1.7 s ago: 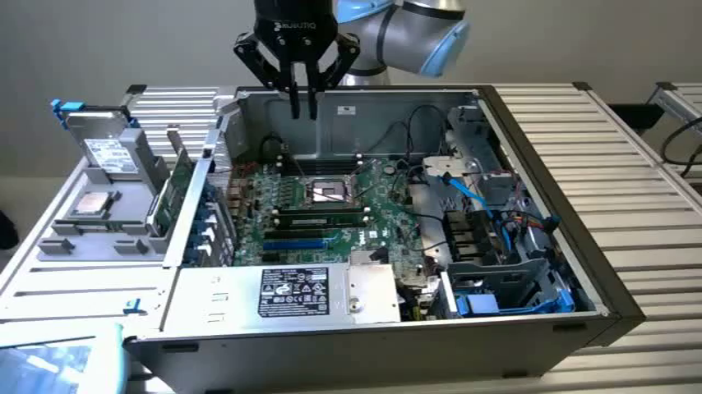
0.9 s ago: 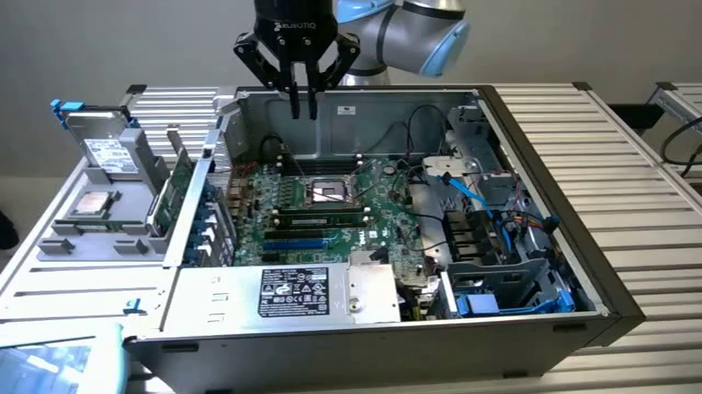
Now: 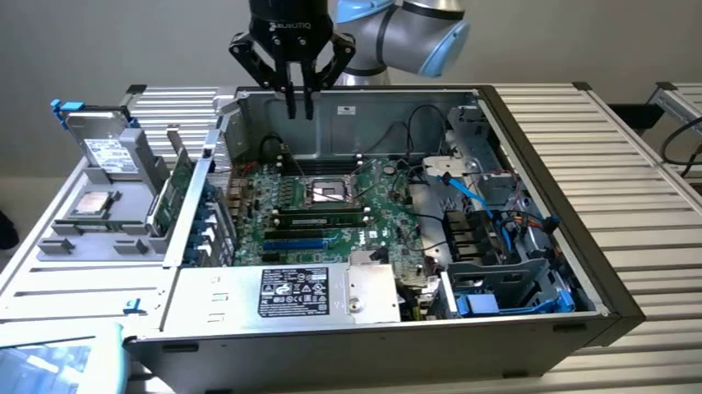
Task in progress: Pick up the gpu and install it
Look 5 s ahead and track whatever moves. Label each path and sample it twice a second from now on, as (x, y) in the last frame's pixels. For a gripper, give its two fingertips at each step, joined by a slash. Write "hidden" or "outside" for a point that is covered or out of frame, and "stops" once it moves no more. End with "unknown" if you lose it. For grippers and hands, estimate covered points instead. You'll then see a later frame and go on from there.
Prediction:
gripper: (310, 115)/(295, 115) (295, 114)/(280, 114) (283, 114)/(268, 114) (271, 114)/(256, 114) (259, 114)/(244, 113) (244, 113)/(229, 113) (226, 113)/(211, 112) (208, 112)/(192, 112) (189, 111)/(174, 111) (172, 110)/(156, 110) (155, 108)/(141, 108)

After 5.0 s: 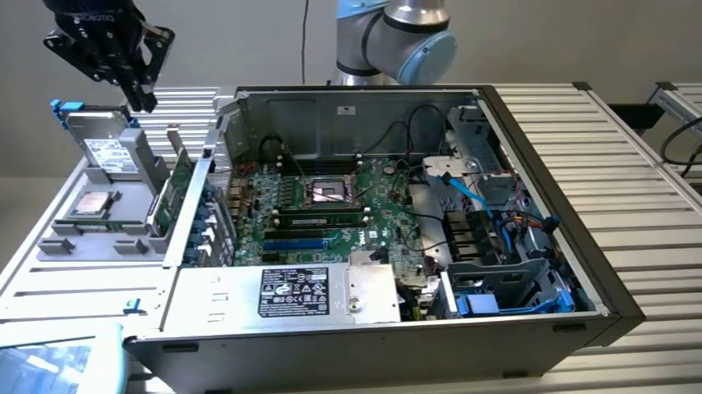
gripper: (155, 108)/(141, 108) (137, 107)/(129, 107) (130, 106)/(111, 106) (133, 107)/(109, 107) (135, 108)/(111, 108) (135, 108)/(111, 108) (135, 108)/(111, 108) (135, 108)/(112, 108) (138, 114)/(114, 114) (140, 121)/(117, 120) (143, 127)/(120, 127)

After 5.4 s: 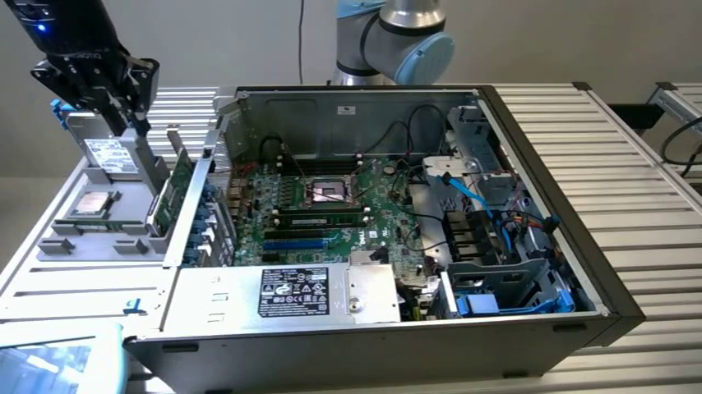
gripper: (144, 132)/(122, 131) (147, 137)/(125, 137) (149, 143)/(127, 143) (151, 149)/(130, 149) (154, 154)/(132, 154) (155, 161)/(134, 161) (157, 167)/(137, 167) (164, 173)/(144, 173) (169, 177)/(149, 177) (171, 181)/(151, 181) (174, 182)/(155, 182)

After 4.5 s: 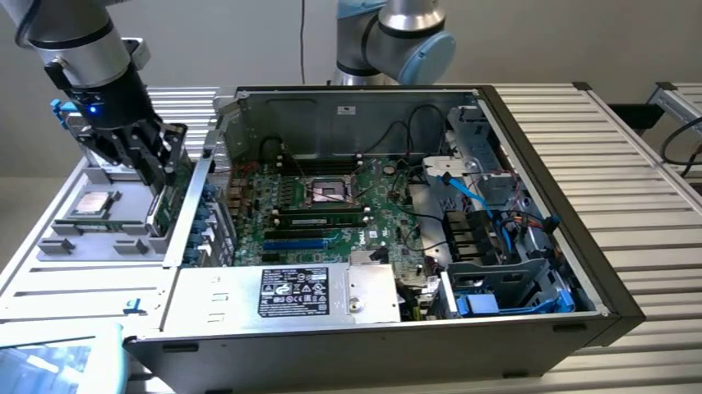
gripper: (171, 181)/(151, 181) (174, 182)/(155, 182) (175, 183)/(155, 183) (172, 185)/(153, 185) (174, 188)/(154, 188) (175, 191)/(156, 191) (175, 192)/(156, 192) stops

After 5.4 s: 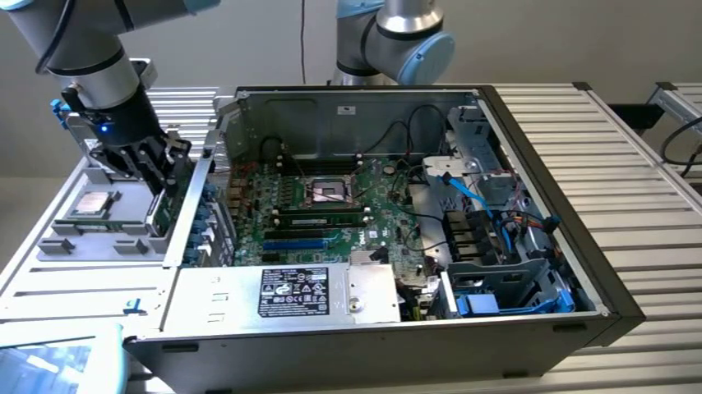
green graphics card: (171, 194) (167, 187) (162, 179) (157, 167) (151, 156) (145, 144) (138, 131) (131, 117) (123, 103) (115, 89) (110, 82)
gripper: (173, 192)/(161, 192) (170, 187)/(159, 187) (165, 176)/(153, 176) (160, 165)/(147, 165) (154, 153)/(141, 153) (147, 140)/(134, 140) (141, 127)/(127, 127) (133, 112)/(119, 112) (126, 97)/(111, 97) (117, 80)/(102, 80) (112, 72)/(97, 72)

